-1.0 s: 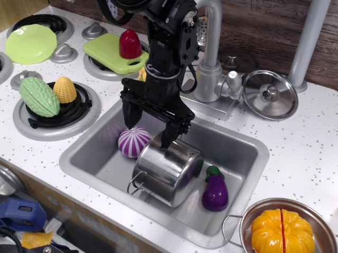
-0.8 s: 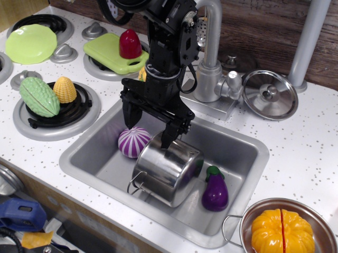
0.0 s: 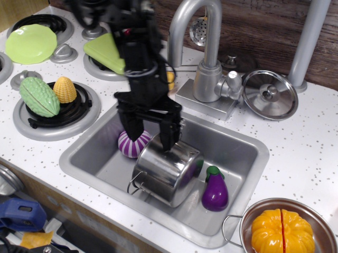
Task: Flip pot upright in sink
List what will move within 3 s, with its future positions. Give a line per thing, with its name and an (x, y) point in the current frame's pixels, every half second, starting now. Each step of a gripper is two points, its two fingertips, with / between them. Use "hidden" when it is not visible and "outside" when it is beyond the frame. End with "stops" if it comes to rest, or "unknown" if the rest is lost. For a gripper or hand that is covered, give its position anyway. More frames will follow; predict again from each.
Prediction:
stainless steel pot: (168, 170) (169, 171) (170, 172) (175, 176) (152, 161) (168, 178) (174, 186)
black robot gripper: (134, 141)/(167, 151) (134, 156)/(167, 158) (145, 168)/(177, 167) (166, 176)/(191, 179) (167, 174)/(183, 186) (162, 186)/(190, 195) (157, 192)/(200, 201)

